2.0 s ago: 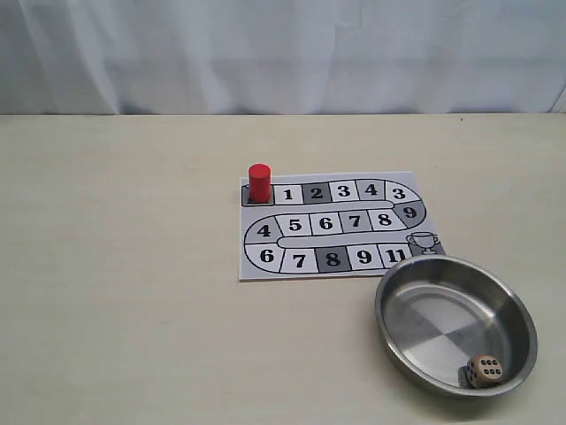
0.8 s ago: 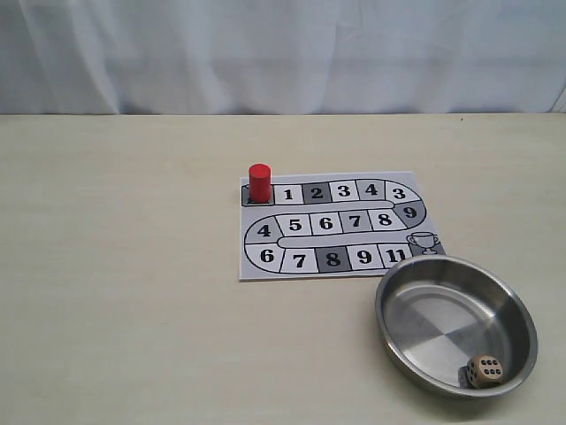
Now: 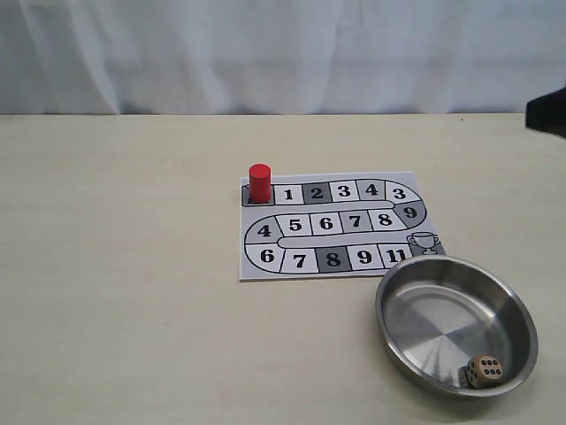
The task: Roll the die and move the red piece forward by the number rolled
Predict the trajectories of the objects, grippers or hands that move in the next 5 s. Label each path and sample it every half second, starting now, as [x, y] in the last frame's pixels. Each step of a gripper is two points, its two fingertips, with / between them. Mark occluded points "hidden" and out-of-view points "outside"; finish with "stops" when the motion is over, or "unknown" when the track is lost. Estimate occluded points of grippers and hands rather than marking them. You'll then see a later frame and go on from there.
wooden die with black pips: [484, 371] [484, 371] [484, 371] [484, 371] [484, 371] hidden hidden hidden [525, 236] hidden hidden
robot's right gripper: [530, 110]/outside [478, 268]/[512, 254] [483, 343]/[535, 322] [471, 356]/[520, 336] [463, 372]/[510, 351] [457, 377]/[500, 355] [453, 379]/[498, 360] [460, 369]/[486, 358] [458, 263]/[487, 253] outside outside

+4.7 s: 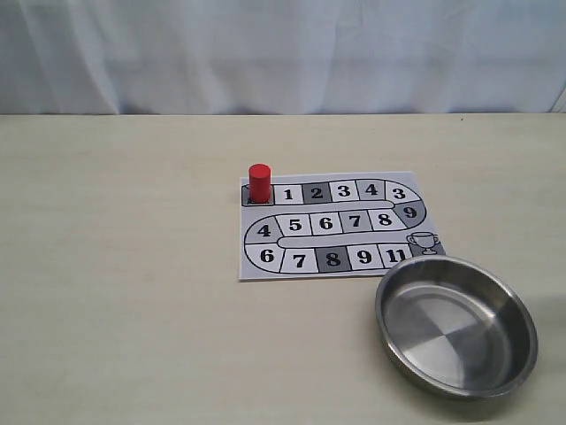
wooden die with black pips: hidden hidden hidden [480, 223] [408, 196] [395, 195] stops
robot's right gripper: outside outside outside [478, 192]/[534, 199] [473, 189]/[528, 194] [465, 189]/[520, 193] [403, 183]/[447, 176] [406, 194]/[408, 194] [407, 215]/[409, 215] [407, 214]/[410, 215] [408, 209]/[411, 209]

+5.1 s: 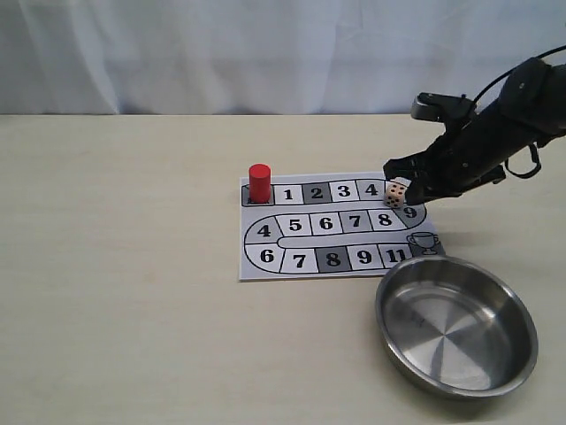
red cylindrical game piece: [259, 182] [259, 182] [259, 182] [259, 182] [260, 183] [262, 183] [263, 179] [269, 164] [278, 174] [296, 171] [310, 171]
robot's right gripper: [409, 200]/[412, 200] [321, 172]/[344, 166] [254, 163]/[294, 149] [235, 161]/[274, 153] [241, 169]/[279, 161] [242, 175]/[280, 168] [249, 173]/[273, 169] [257, 154]/[280, 147] [263, 173]/[286, 167] [270, 154]/[293, 148] [298, 159]/[321, 154]

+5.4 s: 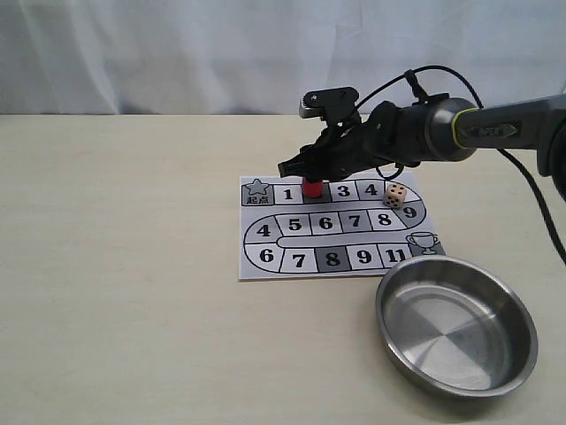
red cylindrical game piece: [312, 180] [333, 162] [342, 174] [354, 168] [368, 155] [372, 168] [374, 176] stops
robot's right gripper: [298, 171]/[321, 166] [319, 145]/[342, 142] [327, 155]/[350, 152] [330, 170]/[352, 166] [355, 144]/[378, 142] [361, 170]/[383, 166] [357, 169]/[388, 166] [358, 148]/[390, 146] [384, 181]/[396, 180] [422, 217]/[425, 217] [503, 239]/[507, 239]

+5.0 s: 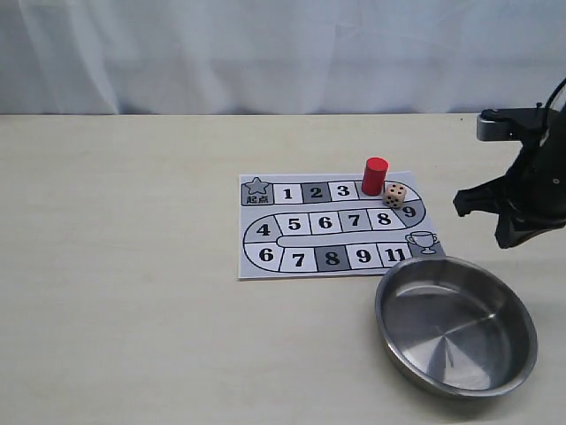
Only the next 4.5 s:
robot's right gripper: [503, 239]/[507, 239] [560, 263]/[564, 262] outside outside outside outside stops

